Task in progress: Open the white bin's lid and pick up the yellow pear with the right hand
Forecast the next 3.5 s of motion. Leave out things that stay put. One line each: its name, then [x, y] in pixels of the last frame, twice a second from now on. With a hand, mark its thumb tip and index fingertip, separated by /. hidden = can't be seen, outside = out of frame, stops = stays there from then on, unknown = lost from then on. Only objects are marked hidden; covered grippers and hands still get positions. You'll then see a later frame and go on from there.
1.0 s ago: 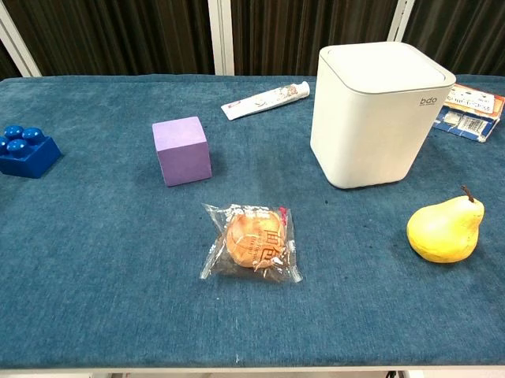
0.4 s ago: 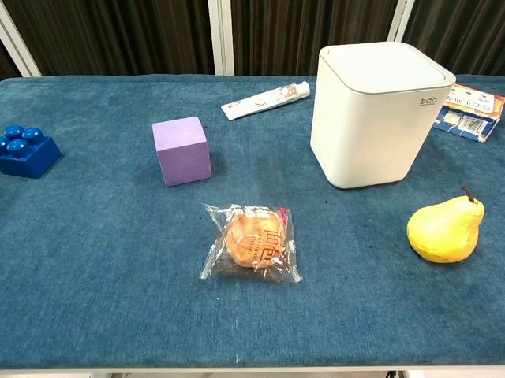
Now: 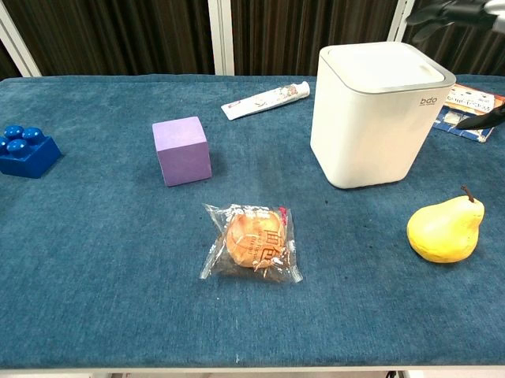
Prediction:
white bin lid: [385, 66] [385, 66] [387, 68] [375, 28] stops
yellow pear: [446, 228] [446, 228] [446, 228] [446, 228] [446, 228] [447, 217] [488, 35] [417, 38]
right five-fingered robot hand: [457, 127]/[413, 40] [449, 158]/[402, 74] [451, 165]/[403, 79] [480, 176]/[423, 58] [496, 271]/[425, 173] [464, 246]/[422, 196] outside [422, 72]/[397, 15]

